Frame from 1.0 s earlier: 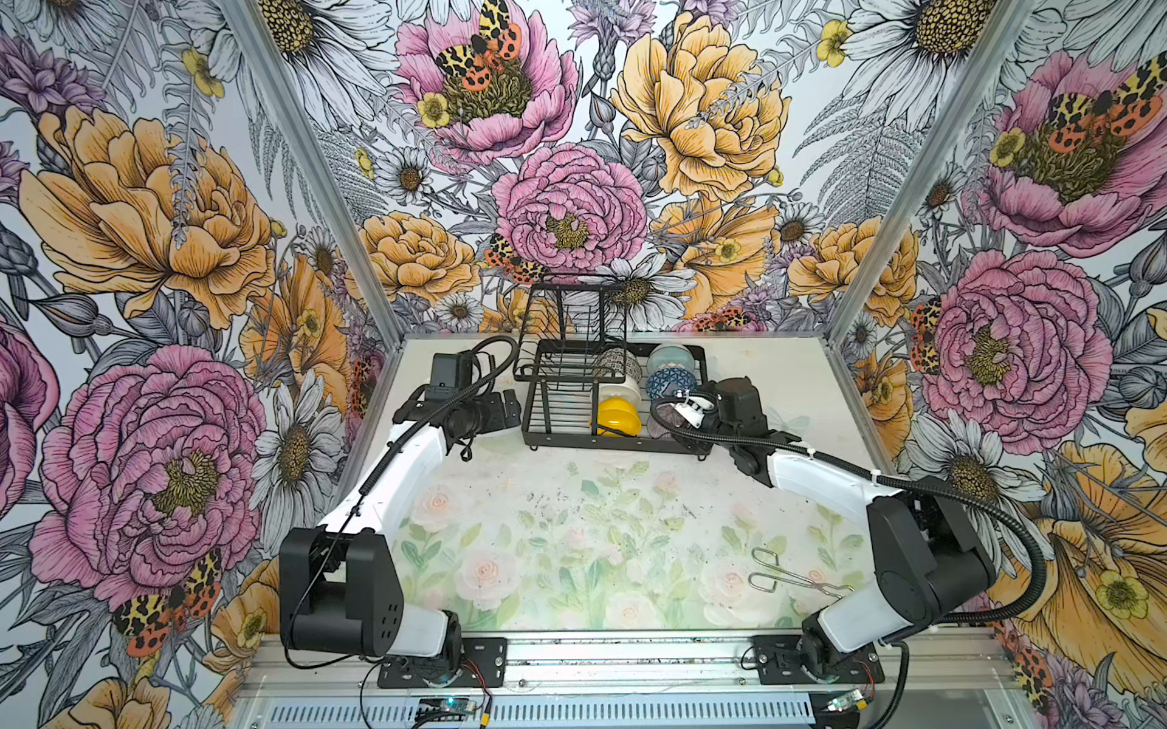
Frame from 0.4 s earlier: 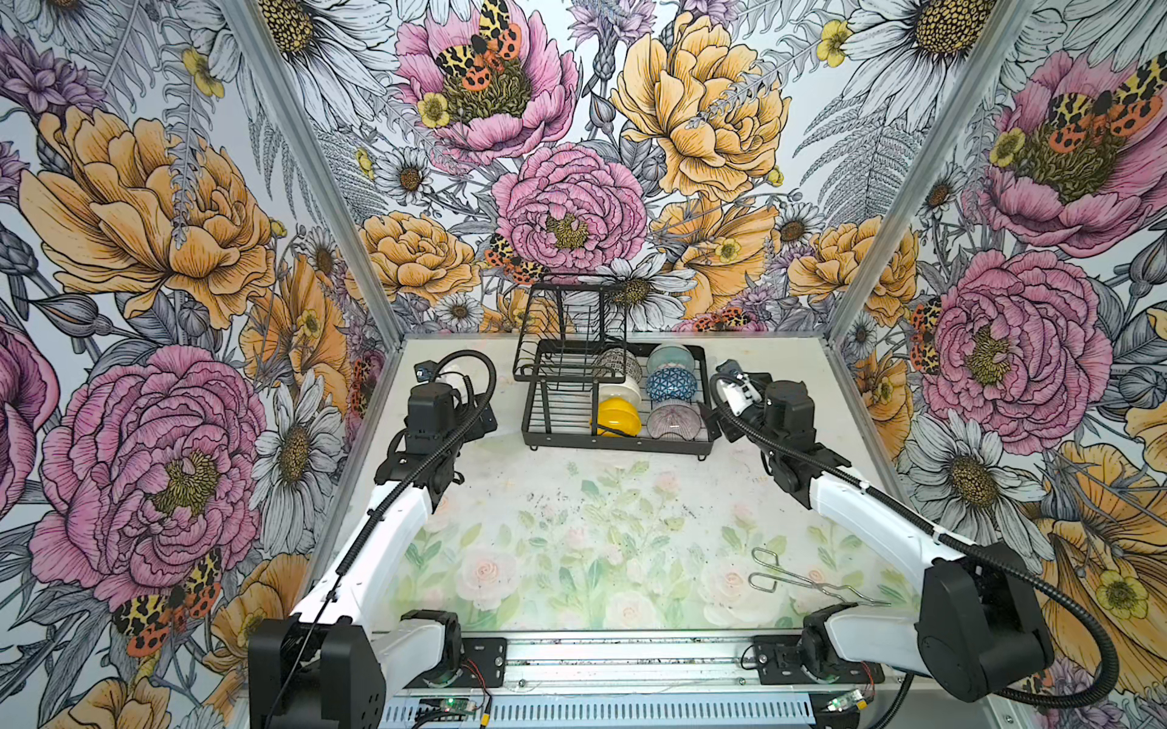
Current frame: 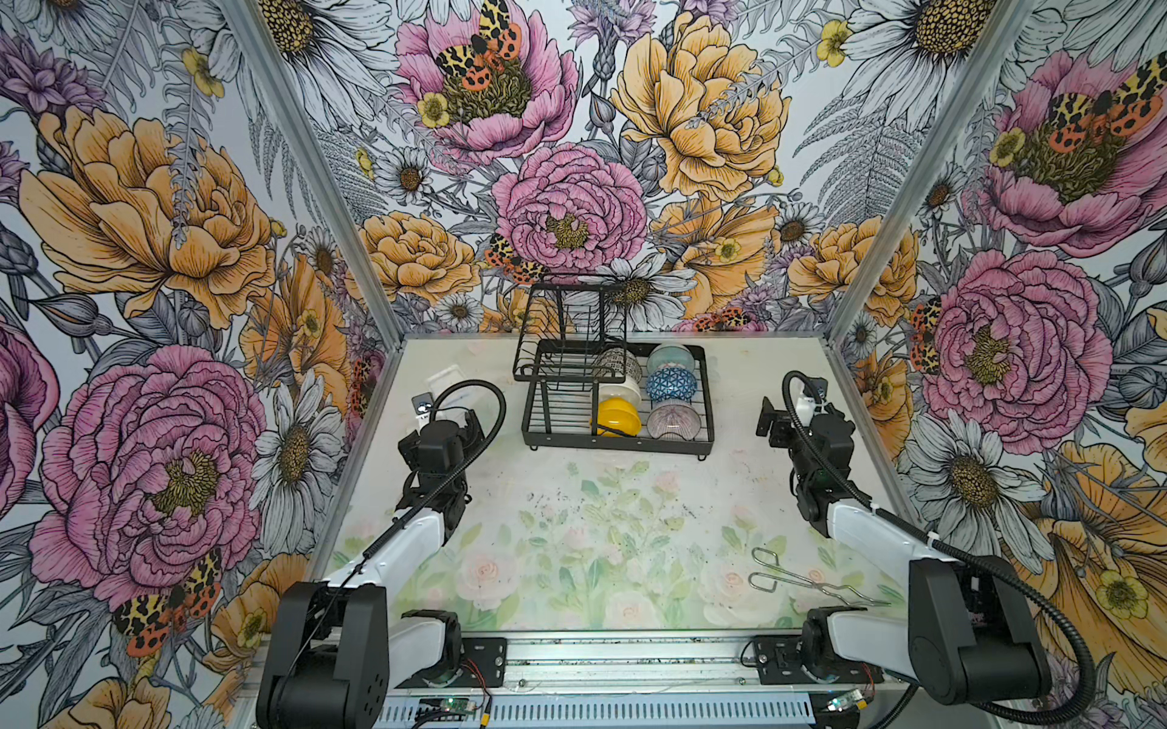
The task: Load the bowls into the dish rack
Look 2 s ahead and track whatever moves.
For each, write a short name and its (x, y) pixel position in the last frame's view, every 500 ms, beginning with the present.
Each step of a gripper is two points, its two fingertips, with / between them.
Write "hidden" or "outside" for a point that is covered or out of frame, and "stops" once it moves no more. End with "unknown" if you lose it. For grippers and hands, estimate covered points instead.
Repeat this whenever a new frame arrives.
robot's right gripper: (767, 399)/(818, 404) (781, 408)/(831, 419) (774, 427)/(823, 437) (766, 426)/(814, 433) (766, 425)/(814, 432)

